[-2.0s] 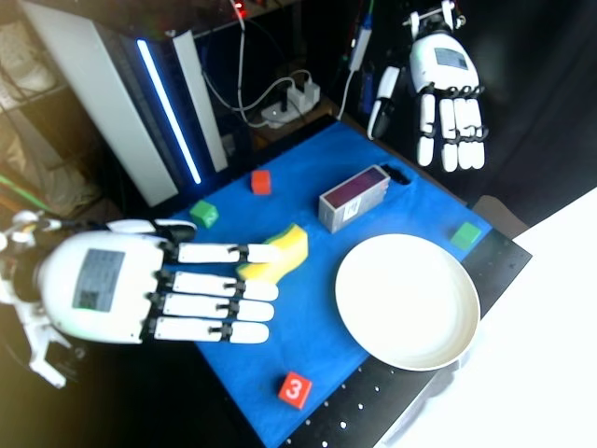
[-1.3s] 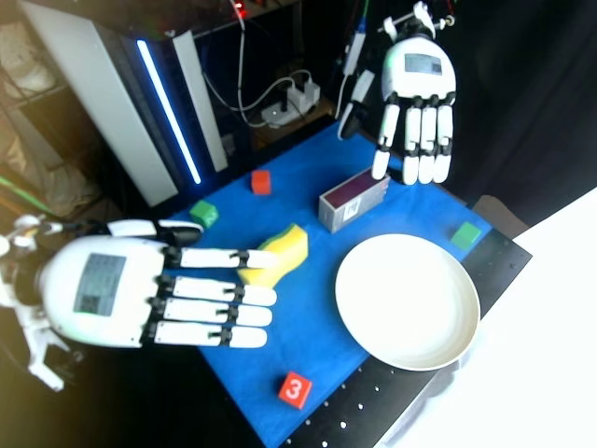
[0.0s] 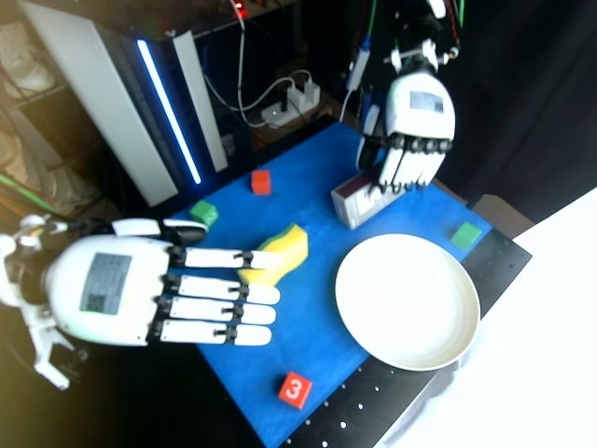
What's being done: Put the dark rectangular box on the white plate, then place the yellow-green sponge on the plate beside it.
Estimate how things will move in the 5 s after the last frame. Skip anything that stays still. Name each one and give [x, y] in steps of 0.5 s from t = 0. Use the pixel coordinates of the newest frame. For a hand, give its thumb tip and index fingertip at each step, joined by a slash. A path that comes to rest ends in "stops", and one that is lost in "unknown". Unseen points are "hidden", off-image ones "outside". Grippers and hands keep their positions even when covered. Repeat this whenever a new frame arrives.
dark and grey rectangular box: [368, 195] [406, 214] [415, 266] [416, 301] [416, 308] stops
yellow-green sponge: [274, 257] [274, 257] [274, 257] [274, 257] [274, 257] [274, 257] [283, 269] [294, 283] [298, 289] stops
left robot hand: [205, 231]/[279, 259] [209, 234]/[282, 260] [213, 235]/[284, 265] [213, 237]/[284, 267] [219, 230]/[292, 256] [231, 230]/[295, 258] [239, 232]/[299, 254] [247, 234]/[303, 248] [253, 243]/[313, 262] [257, 256]/[326, 290] [262, 260]/[337, 302]
right robot hand: [360, 169]/[381, 192] [391, 181]/[433, 195] [400, 220]/[451, 248] [393, 198]/[470, 240] [382, 155]/[443, 181] [372, 133]/[431, 148] [370, 130]/[428, 144] [370, 131]/[426, 145] stops

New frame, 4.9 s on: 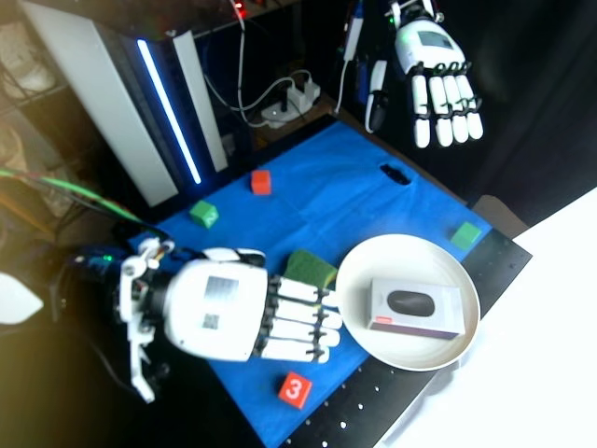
yellow-green sponge: [298, 289] [298, 289] [298, 289] [297, 287] [294, 283] [292, 278] [315, 246] [390, 226] [405, 238] [404, 257] [403, 268]
left robot hand: [263, 258]/[339, 300] [258, 271]/[329, 313] [257, 279]/[326, 321] [260, 279]/[323, 321] [259, 280]/[311, 319] [259, 280]/[298, 316] [279, 250]/[323, 288] [361, 232]/[402, 265] [368, 226]/[435, 254] [353, 221]/[454, 246] [312, 205]/[419, 222]
right robot hand: [369, 131]/[423, 146] [368, 131]/[421, 145] [368, 131]/[420, 145] [367, 131]/[419, 146] [367, 131]/[419, 147] [367, 132]/[418, 147] [367, 132]/[418, 147] [365, 131]/[418, 146] [365, 130]/[419, 144] [365, 129]/[420, 142] [365, 121]/[428, 121]

